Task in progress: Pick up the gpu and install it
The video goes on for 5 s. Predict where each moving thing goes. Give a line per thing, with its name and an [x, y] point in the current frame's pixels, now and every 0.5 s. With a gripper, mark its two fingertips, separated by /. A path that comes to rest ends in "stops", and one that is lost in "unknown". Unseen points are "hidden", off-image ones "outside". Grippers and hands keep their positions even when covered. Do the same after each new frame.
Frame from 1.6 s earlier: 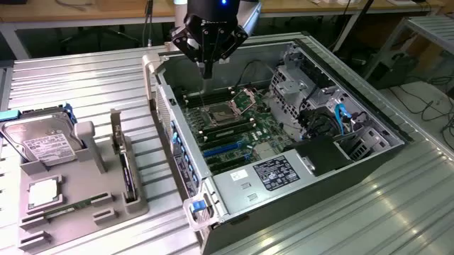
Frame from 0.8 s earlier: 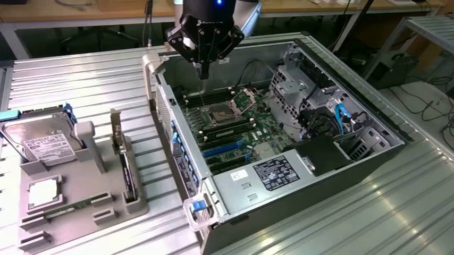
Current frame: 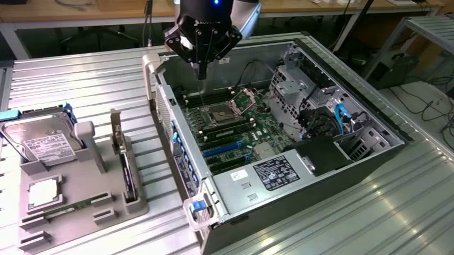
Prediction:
gripper: [201, 76]/[201, 76] [199, 76]/[199, 76] [198, 77]/[197, 77] [196, 77]/[196, 77] [195, 77]/[195, 77] [194, 77]/[193, 77] [192, 78]/[192, 78] [191, 78]/[190, 78] [189, 78]/[189, 78] stops

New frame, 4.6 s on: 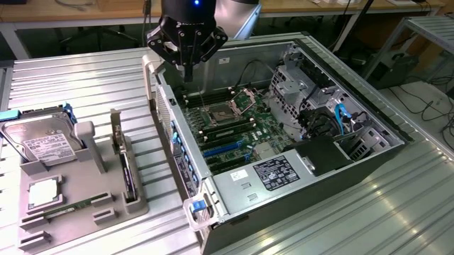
gripper: [187, 78]/[187, 78] [186, 79]/[186, 79] [185, 79]/[184, 79] [183, 79]/[183, 79] [182, 79]/[181, 79] [180, 80]/[180, 80] [178, 80]/[178, 80] [176, 80]/[176, 80] [174, 81]/[173, 81] [172, 81]/[171, 81] [170, 81]/[170, 81]

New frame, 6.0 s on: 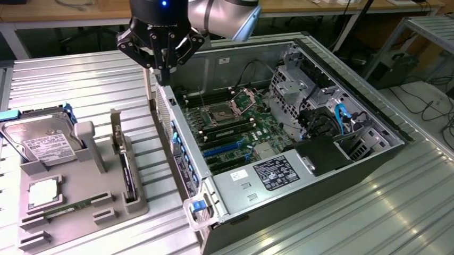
gripper: [166, 82]/[165, 82] [164, 82]/[163, 82] [161, 83]/[161, 83] [159, 83]/[159, 83] [156, 84]/[155, 85] [153, 85]/[153, 85] [152, 86]/[151, 86] [150, 87]/[149, 87] [148, 88]/[147, 88] [144, 90]/[144, 90] [142, 93]/[141, 93]

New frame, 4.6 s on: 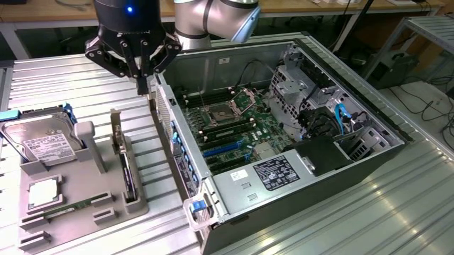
gripper: [144, 90]/[143, 90] [141, 93]/[140, 93] [137, 96]/[137, 96] [134, 99]/[133, 99] [129, 101]/[129, 101] [123, 103]/[122, 103] [118, 105]/[117, 105] [114, 106]/[113, 106] [109, 108]/[108, 108] [105, 109]/[105, 109] [103, 110]/[102, 110]

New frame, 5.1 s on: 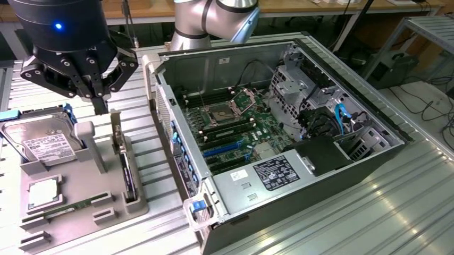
gripper: [103, 110]/[102, 110] [103, 110]/[102, 110] [103, 110]/[102, 110] [107, 109]/[97, 110] [114, 108]/[90, 111] [122, 104]/[80, 111] [123, 104]/[78, 111] [123, 105]/[79, 112] [124, 107]/[79, 114] [125, 111]/[81, 118] [126, 115]/[83, 123]

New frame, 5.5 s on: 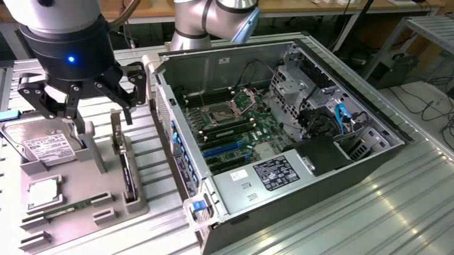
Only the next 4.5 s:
gripper: [127, 120]/[84, 128] [129, 127]/[86, 135] [130, 128]/[88, 136] [131, 130]/[89, 138] [131, 132]/[89, 140] [130, 134]/[89, 142] [131, 135]/[90, 143] [131, 136]/[90, 144] [131, 137]/[91, 145] [132, 139]/[92, 147]

